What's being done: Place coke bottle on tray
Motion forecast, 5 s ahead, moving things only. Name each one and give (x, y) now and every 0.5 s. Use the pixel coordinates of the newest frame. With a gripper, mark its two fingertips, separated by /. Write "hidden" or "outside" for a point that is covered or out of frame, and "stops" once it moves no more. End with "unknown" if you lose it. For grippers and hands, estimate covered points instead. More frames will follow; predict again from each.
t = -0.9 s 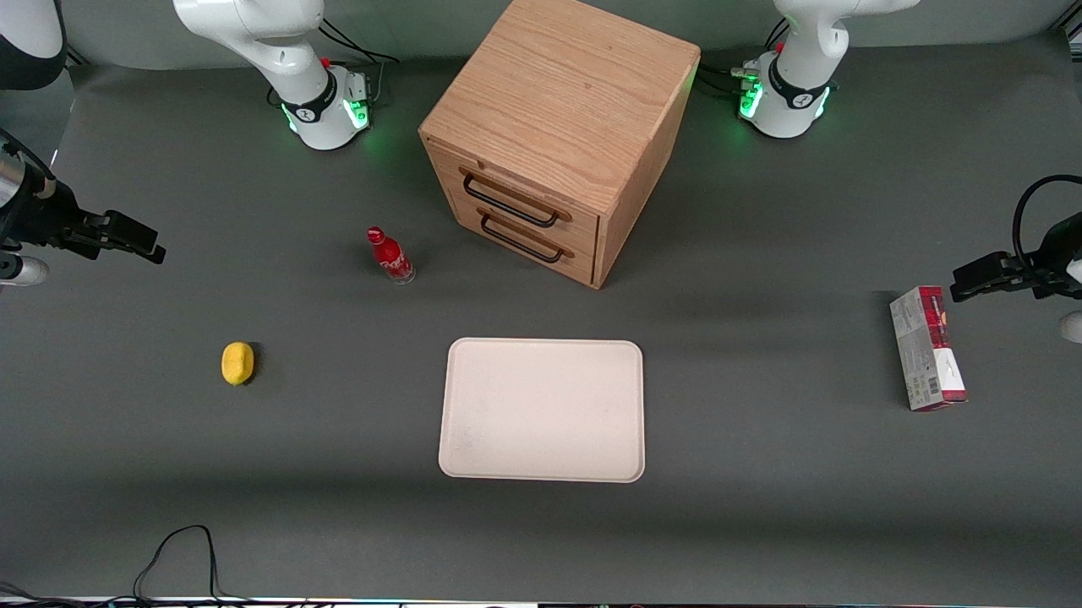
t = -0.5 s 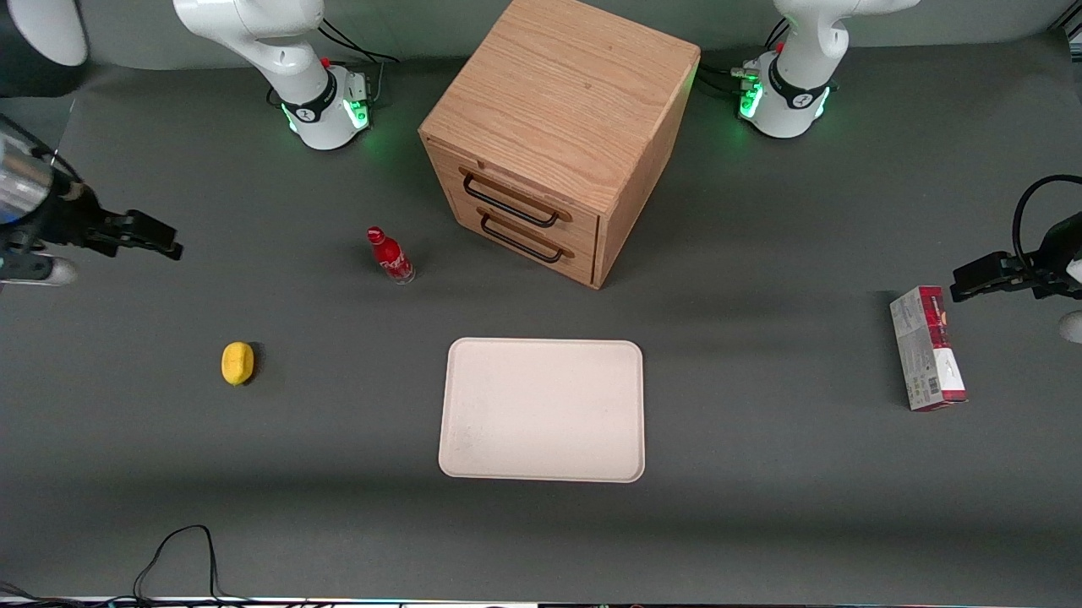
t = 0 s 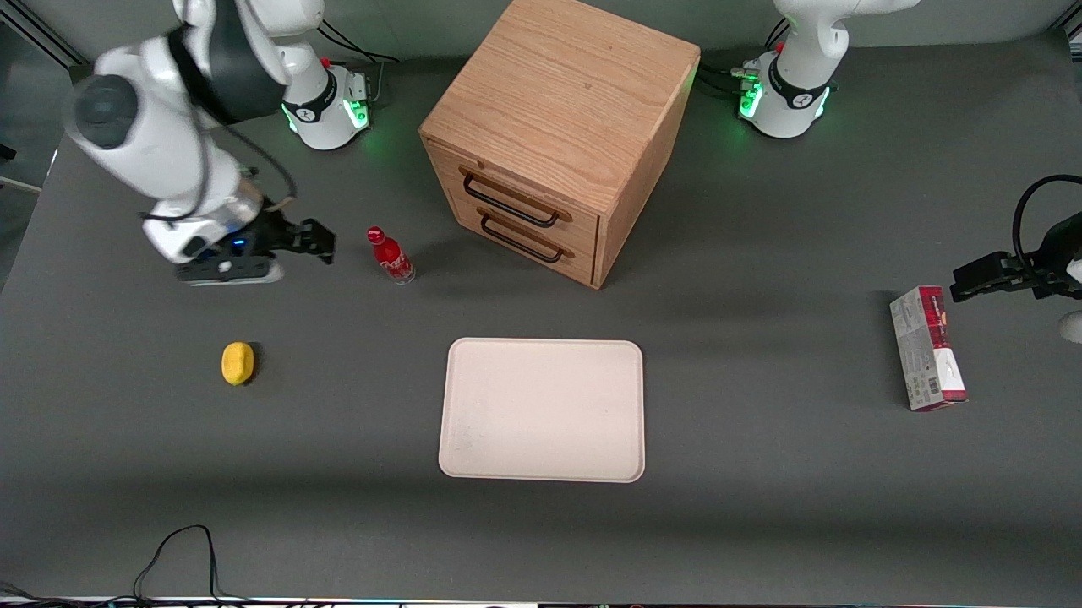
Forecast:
red coke bottle: (390, 255) (390, 255) (390, 255) (390, 258) (379, 274) (353, 311) (375, 379) (430, 413) (461, 428) (467, 437) (467, 437)
gripper: (275, 262)/(328, 260) (337, 258)/(384, 256) (352, 251)/(396, 247) (369, 250)/(385, 249) (356, 264)/(373, 263) (306, 301)/(326, 302) (349, 381)/(368, 382) (412, 406)/(431, 408) (436, 420)/(454, 421) (418, 424)/(465, 431) (353, 406)/(408, 414)

